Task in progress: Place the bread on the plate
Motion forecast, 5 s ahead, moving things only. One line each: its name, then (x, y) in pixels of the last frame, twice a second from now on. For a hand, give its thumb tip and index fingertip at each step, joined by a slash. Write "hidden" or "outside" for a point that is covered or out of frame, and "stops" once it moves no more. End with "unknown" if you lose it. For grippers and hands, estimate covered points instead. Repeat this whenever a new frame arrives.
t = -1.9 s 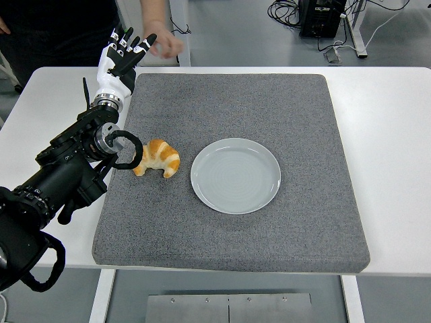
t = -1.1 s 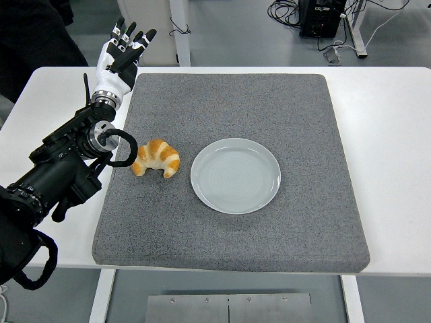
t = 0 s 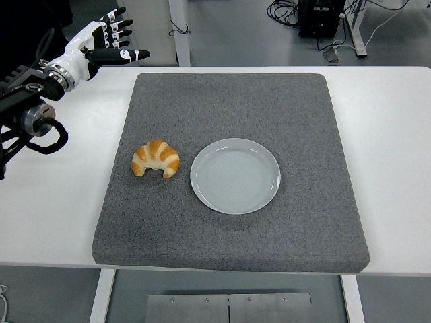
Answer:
croissant: (156, 157) (156, 157) (156, 157) (156, 157) (156, 157) (156, 157) (156, 157) (156, 157) (156, 157) (155, 154) (134, 106)
black and white robot hand: (150, 54)/(125, 9) (158, 100)/(152, 36) (145, 136)/(153, 71) (138, 158)/(151, 95) (145, 167)/(160, 108) (148, 169)/(166, 112) (152, 173)/(170, 117) (161, 173)/(177, 123) (159, 170)/(177, 133) (158, 165)/(172, 143) (138, 118)/(152, 94)

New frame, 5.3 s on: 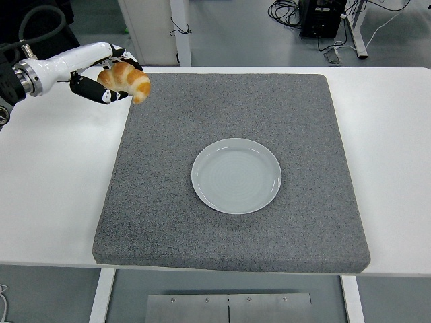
croissant: (124, 81) (160, 75) (202, 92) (243, 111) (249, 133) (244, 152) (238, 163) (236, 168) (237, 172) stops
black and white robot hand: (128, 94)/(142, 69) (163, 88)/(179, 64) (203, 104)/(223, 82) (242, 123)/(264, 103) (248, 144)/(270, 125) (243, 163)/(264, 145) (238, 173)/(259, 157) (236, 179)/(256, 163) (237, 184)/(256, 167) (231, 183)/(260, 144) (232, 156)/(259, 99)

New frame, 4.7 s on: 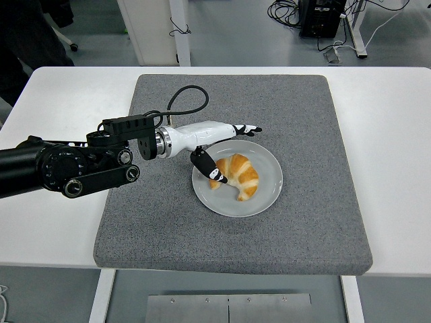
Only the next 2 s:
black and white robot hand: (227, 181)/(262, 129) (234, 142)/(257, 82) (238, 111)/(247, 45) (226, 71)/(211, 14) (199, 60)/(171, 30)

